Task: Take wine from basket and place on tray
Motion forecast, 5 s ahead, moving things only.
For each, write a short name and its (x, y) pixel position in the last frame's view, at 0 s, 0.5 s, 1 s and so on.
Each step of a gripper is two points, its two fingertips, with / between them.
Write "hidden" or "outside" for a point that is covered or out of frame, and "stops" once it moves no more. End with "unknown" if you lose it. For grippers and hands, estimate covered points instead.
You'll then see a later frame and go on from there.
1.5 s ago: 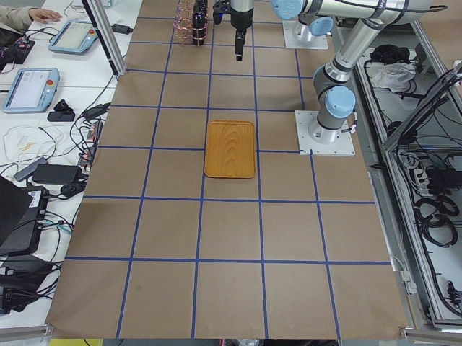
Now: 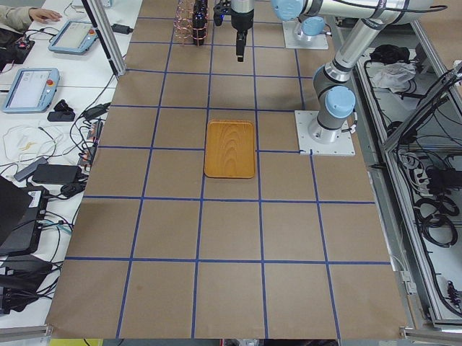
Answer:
dark wine bottle: (201, 17) (201, 17) (201, 17) (200, 12) (204, 3) (217, 0) (230, 11) (229, 30) (226, 51) (222, 68) (221, 76)
robot's left gripper: (241, 62)/(243, 47) (241, 62)/(243, 48) (241, 63)/(243, 49) (241, 63)/(243, 49) (241, 64)/(243, 49) (241, 63)/(243, 49) (240, 64)/(242, 49) (237, 70)/(239, 54) (236, 82)/(236, 66) stops
robot's right gripper: outside outside outside outside outside outside outside (231, 11)/(233, 7) (229, 33)/(231, 29) (226, 51)/(229, 47) (224, 59)/(227, 56)

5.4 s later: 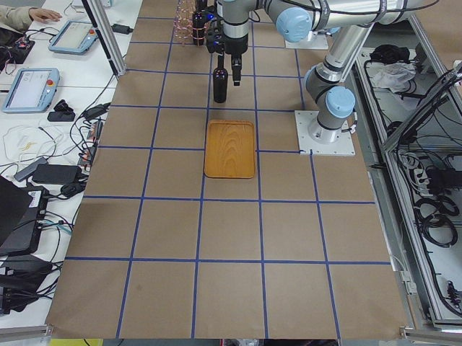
robot's left gripper: (237, 86)/(237, 69) (237, 86)/(237, 69) (235, 85)/(235, 68) (232, 67)/(234, 52) (227, 56)/(230, 42) (222, 62)/(225, 48) (221, 71)/(225, 58) (221, 74)/(224, 62) stops
robot's right gripper: (223, 60)/(228, 55) (216, 45)/(226, 36) (214, 14)/(222, 5) outside outside stops

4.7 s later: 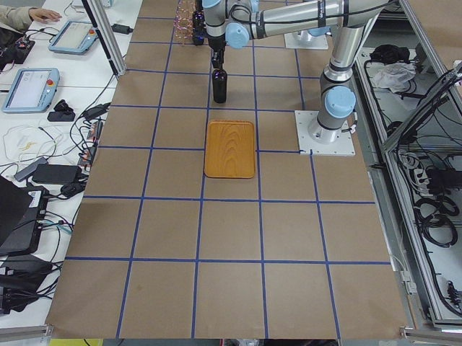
dark wine bottle: (219, 81) (219, 80) (219, 79) (217, 91) (220, 110) (225, 125) (228, 131) (229, 133) stops
robot's left gripper: (219, 72)/(222, 63) (220, 71)/(221, 66) (219, 69)/(221, 64) (215, 74)/(218, 69) (218, 96)/(220, 91) (224, 119)/(227, 113) (226, 121)/(229, 115) (227, 122)/(230, 117) (226, 124)/(231, 113) (230, 110)/(234, 93) (228, 79)/(228, 64)

